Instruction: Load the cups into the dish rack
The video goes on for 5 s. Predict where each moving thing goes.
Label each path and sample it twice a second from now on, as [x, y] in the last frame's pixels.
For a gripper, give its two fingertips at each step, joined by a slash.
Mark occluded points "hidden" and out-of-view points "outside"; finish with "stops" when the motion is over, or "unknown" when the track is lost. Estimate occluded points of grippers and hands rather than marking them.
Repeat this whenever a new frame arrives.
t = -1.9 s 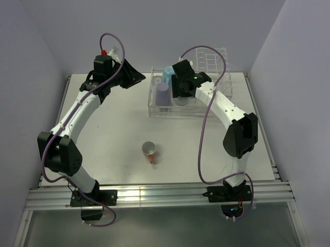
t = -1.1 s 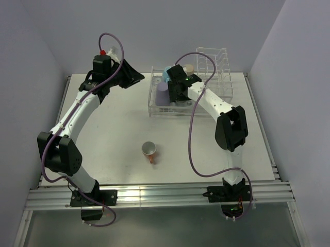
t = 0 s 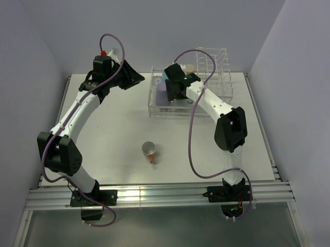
orange mug: [150, 150] [150, 150] [150, 150] [150, 150] [150, 151] [152, 143] [158, 125] [159, 105] [159, 97] [162, 98] [166, 98]
robot's left gripper: [139, 82]/[144, 78] [137, 91]/[143, 88] [132, 137]/[138, 135] [137, 149]/[143, 148] [140, 149]/[145, 148] [142, 150]/[142, 150] [149, 124]/[149, 124] [151, 105]/[151, 105] [154, 97]/[154, 96] [158, 98]/[158, 98] [162, 98]/[162, 98]
robot's right gripper: [174, 99]/[189, 97] [173, 90]/[190, 88] [180, 89]/[198, 88] [183, 98]/[201, 97] [184, 99]/[202, 98] [184, 99]/[202, 98] [189, 94]/[207, 94] [183, 92]/[194, 92] [174, 97]/[179, 96] [174, 96]/[177, 95] [167, 100]/[171, 99]

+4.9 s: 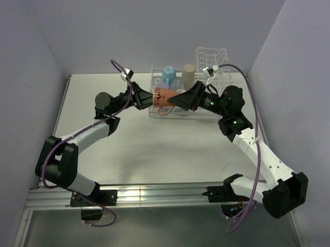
orange mug: [166, 98] [166, 98] [166, 96] [174, 84] [192, 66] [207, 55] [210, 62] [214, 69] [216, 72] stops
robot's left gripper: [162, 98]/[161, 98] [162, 98]/[162, 98] [163, 96]/[163, 96] [166, 88]/[165, 87] [153, 69]/[154, 66] [142, 82]/[146, 79] [141, 92]/[146, 90] [142, 95]/[147, 93] stops
robot's right gripper: [168, 99]/[172, 99] [166, 98]/[169, 98] [166, 95]/[170, 96] [172, 85]/[179, 86] [190, 65]/[201, 68] [209, 47]/[222, 51] [213, 61]/[226, 62] [214, 66]/[227, 66] [211, 71]/[223, 70] stops

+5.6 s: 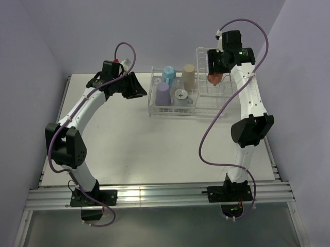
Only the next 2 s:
robot's left gripper: [142, 95]/[147, 93] [142, 97]/[147, 95] [142, 98]/[147, 96] [140, 97]/[146, 95] [130, 95]/[146, 92]
robot's right gripper: [210, 73]/[223, 72] [209, 74]/[223, 72] [208, 71]/[226, 71] [217, 56]/[238, 59] [198, 90]/[218, 89]

